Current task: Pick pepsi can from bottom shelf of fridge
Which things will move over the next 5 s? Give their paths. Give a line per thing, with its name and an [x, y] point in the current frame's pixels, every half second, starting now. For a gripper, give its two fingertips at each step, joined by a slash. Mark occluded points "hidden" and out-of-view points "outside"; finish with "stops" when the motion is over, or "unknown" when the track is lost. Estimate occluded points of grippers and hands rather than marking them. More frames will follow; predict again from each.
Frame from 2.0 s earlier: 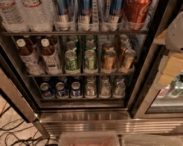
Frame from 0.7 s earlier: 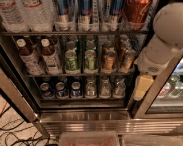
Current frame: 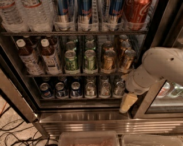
gripper: [122, 112]/[122, 77] [114, 114]/[116, 79] [109, 115]/[113, 81] [105, 117]/[111, 85] [101, 120]/[108, 89] [91, 123]/[104, 93] [82, 126]/[99, 97] [76, 119]/[97, 94] [76, 120]/[98, 96] [70, 119]/[94, 98] [66, 117]/[90, 97]

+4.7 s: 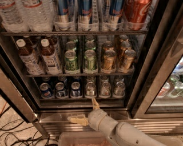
gripper: [68, 119]/[93, 98] [64, 116]/[89, 96] [65, 115]/[88, 96] [68, 114]/[88, 97] [72, 114]/[88, 101] [75, 114]/[87, 103] [76, 111]/[85, 104] [76, 109]/[84, 102] [74, 106]/[84, 98] [72, 103]/[84, 93] [72, 99]/[83, 90]

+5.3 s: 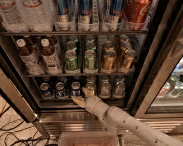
blue pepsi can: [76, 90] [76, 90] [76, 90] [76, 90] [75, 90] [75, 90] [75, 90] [75, 90] [75, 89] [79, 89] [84, 90]
gripper: [72, 97]/[83, 88] [72, 94]/[82, 86] [70, 91]/[81, 83] [69, 91]/[80, 83] [68, 91]/[79, 83] [68, 90]/[80, 83] [69, 90]/[80, 84] [68, 90]/[80, 83] [68, 90]/[79, 82] [72, 91]/[83, 81] [77, 92]/[88, 81]

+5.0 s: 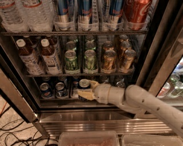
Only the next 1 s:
blue pepsi can: [84, 90] [83, 92] [79, 100]
gripper: [77, 92]/[88, 81] [76, 94]/[88, 82] [71, 101]/[84, 88]

